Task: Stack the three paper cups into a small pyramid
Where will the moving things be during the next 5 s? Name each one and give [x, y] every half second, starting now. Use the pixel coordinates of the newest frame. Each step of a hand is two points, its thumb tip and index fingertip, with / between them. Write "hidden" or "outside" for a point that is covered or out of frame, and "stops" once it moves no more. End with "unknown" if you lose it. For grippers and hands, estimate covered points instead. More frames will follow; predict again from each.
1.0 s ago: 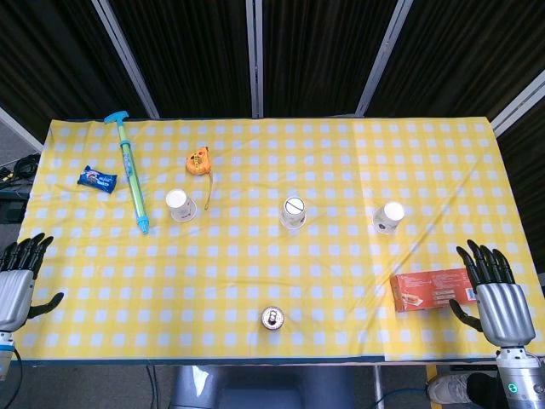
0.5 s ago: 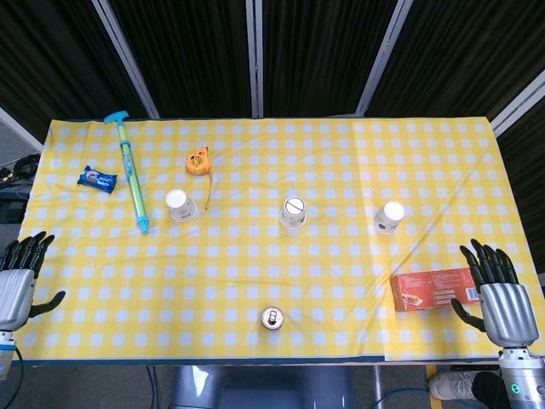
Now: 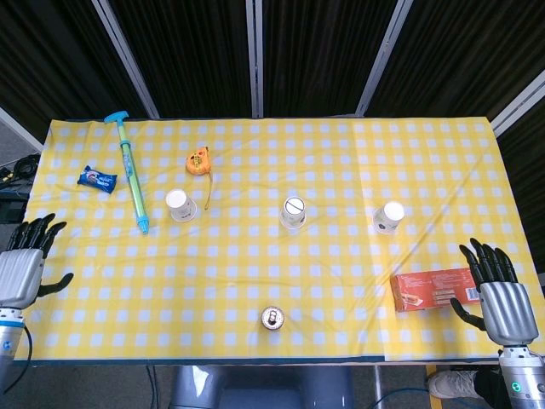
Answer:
white paper cup: [181, 205] [181, 205] [181, 205] [181, 205] [182, 207] [212, 202] [251, 210] [262, 212] [265, 214] stops
left robot hand: [72, 274]/[66, 223] [103, 233]/[106, 197] [139, 219]/[145, 177] [169, 216]/[176, 181] [173, 213]/[180, 189] [202, 210]/[209, 185] [241, 217]/[250, 193] [251, 219]/[260, 192] [249, 219]/[258, 179] [206, 226]/[212, 179] [117, 254]/[113, 203]
right robot hand: [451, 299]/[461, 246] [449, 301]/[456, 247] [452, 299]/[460, 246] [459, 297]/[471, 244] [462, 296]/[476, 242] [462, 295]/[475, 241] [466, 295]/[481, 240] [468, 295]/[485, 241] [467, 297]/[482, 242] [459, 296]/[470, 243] [437, 277]/[443, 226]

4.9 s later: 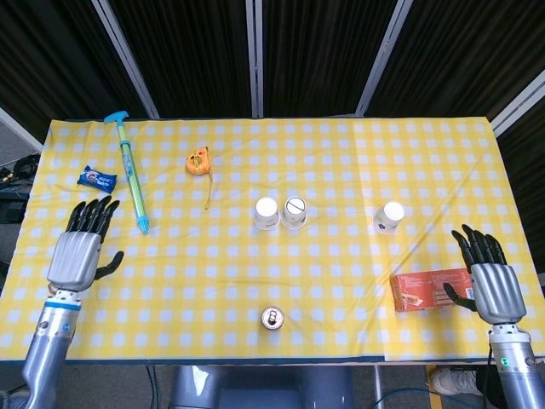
white paper cup: [387, 217] [387, 217] [387, 217] [387, 217] [386, 219] [355, 204] [301, 195] [282, 204] [284, 203] [287, 199] [286, 198]
left robot hand: [122, 252]/[118, 201] [99, 262]/[90, 210] [100, 263]/[93, 210] [103, 265]/[96, 212] [104, 264]/[97, 211] [103, 262]/[97, 210] [104, 262]/[98, 210] [103, 263]/[97, 210] [102, 263]/[97, 210] [101, 262]/[95, 209] [98, 262]/[91, 209]
right robot hand: [445, 285]/[453, 231] [405, 247]/[403, 204] [396, 234]/[394, 194] [396, 228]/[395, 193] [393, 224]/[391, 201] [364, 212]/[359, 187] [314, 204]/[305, 177] [292, 213]/[284, 187] [294, 211]/[285, 185] [294, 213]/[282, 173] [319, 224]/[309, 178]

